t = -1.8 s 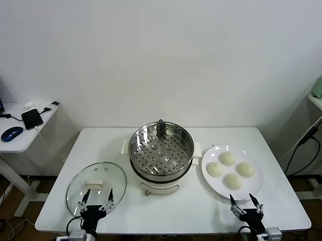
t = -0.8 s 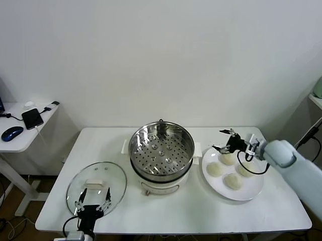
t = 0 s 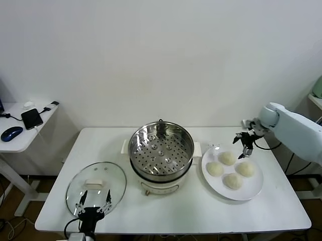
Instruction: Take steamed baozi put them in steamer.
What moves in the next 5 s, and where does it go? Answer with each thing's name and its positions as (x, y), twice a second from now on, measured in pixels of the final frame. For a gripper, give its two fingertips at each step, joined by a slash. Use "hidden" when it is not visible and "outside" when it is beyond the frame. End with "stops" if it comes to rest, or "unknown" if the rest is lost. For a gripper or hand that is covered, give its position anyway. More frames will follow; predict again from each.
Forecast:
white baozi: (228, 158) (228, 158) (227, 158) (205, 139) (180, 128) (169, 137) (163, 139) stops
robot's left gripper: (87, 191)/(109, 190) (89, 191)/(111, 190) (90, 192)/(112, 191) (91, 190)/(114, 189) (92, 189)/(114, 189) (93, 190)/(115, 190) (93, 190)/(115, 189) (95, 189)/(117, 188) (98, 187)/(120, 187) (96, 189)/(118, 188) (95, 190)/(117, 190)
robot's right gripper: (233, 145)/(237, 161) (229, 151)/(233, 165) (229, 151)/(232, 163) (212, 123)/(218, 135) (170, 129)/(184, 137) (161, 134)/(175, 139) (155, 136)/(170, 141) (157, 128)/(175, 134) (217, 126)/(231, 141) (227, 154)/(233, 171) (218, 160)/(221, 176)

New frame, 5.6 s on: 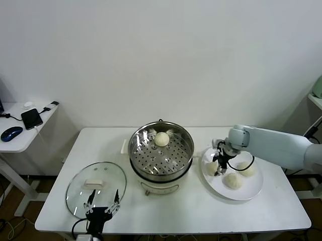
white baozi: (214, 169) (216, 140) (174, 132) (150, 146) (145, 151) stops
white baozi: (233, 181) (233, 181) (233, 181) (233, 181) (233, 181) (233, 181) (233, 181) (233, 181) (233, 179) (232, 172) (209, 148)
robot's right gripper: (215, 162)/(217, 175) (213, 127)/(216, 141) (167, 126)/(169, 141) (148, 142)/(149, 156) (144, 141)/(146, 158) (191, 127)/(196, 144) (236, 156)/(242, 174) (238, 169)/(242, 186) (235, 172)/(239, 190) (233, 170)/(237, 184) (209, 124)/(217, 138)

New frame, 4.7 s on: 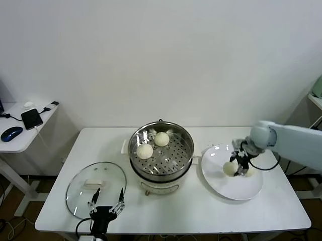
white baozi: (231, 169) (195, 134) (174, 147) (159, 163) (157, 166) stops
white baozi: (246, 169) (246, 169) (246, 169) (246, 169) (246, 169) (246, 169) (246, 169) (246, 167) (245, 164) (243, 160) (212, 134)
robot's right gripper: (230, 157)/(234, 170) (187, 123)/(199, 136) (158, 149)/(173, 155) (151, 162)/(167, 165) (148, 159)/(168, 163) (191, 122)/(206, 135) (244, 142)/(252, 159) (250, 157)/(255, 174) (245, 161)/(250, 177) (242, 153)/(245, 166) (205, 125)/(208, 139)

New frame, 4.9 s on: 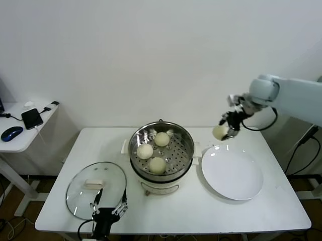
white baozi: (221, 133) (187, 139) (177, 151) stops
robot's left gripper: (102, 189)/(125, 189) (104, 188)/(127, 189) (105, 188)/(127, 188) (105, 188)/(128, 188) (102, 181)/(124, 181) (97, 176)/(121, 177) (92, 174)/(116, 176) (84, 176)/(104, 184) (83, 182)/(94, 190) (89, 176)/(96, 185) (92, 172)/(96, 181)
robot's right gripper: (217, 127)/(220, 140) (187, 134)/(191, 149) (176, 146)/(179, 159) (174, 139)/(178, 155) (184, 93)/(178, 109) (212, 96)/(197, 107) (235, 141)/(218, 145) (243, 174)/(225, 174) (248, 182)/(229, 181) stops

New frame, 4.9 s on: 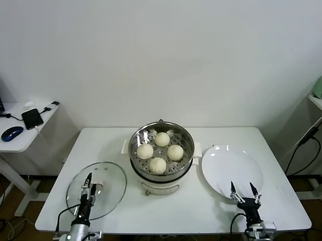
glass lid with white handle: (96, 191) (96, 191) (93, 189) (99, 176) (111, 155) (139, 146) (157, 148) (163, 149) stops
robot's left gripper: (91, 173)/(96, 182) (92, 172)/(95, 179) (93, 176)/(93, 177) (77, 159)/(78, 160) (88, 132)/(89, 133) (132, 127)/(133, 129) (159, 128)/(159, 129) (161, 131)/(161, 132) (160, 132)/(160, 133) (159, 130)/(161, 138) (145, 125)/(155, 139)
robot's right gripper: (249, 184)/(230, 183) (247, 183)/(228, 182) (246, 182)/(227, 181) (247, 179)/(227, 179) (244, 180)/(225, 180) (245, 181)/(226, 182) (247, 184)/(228, 184) (250, 184)/(230, 184) (250, 184)/(230, 184) (248, 183)/(228, 184) (244, 184)/(225, 185)

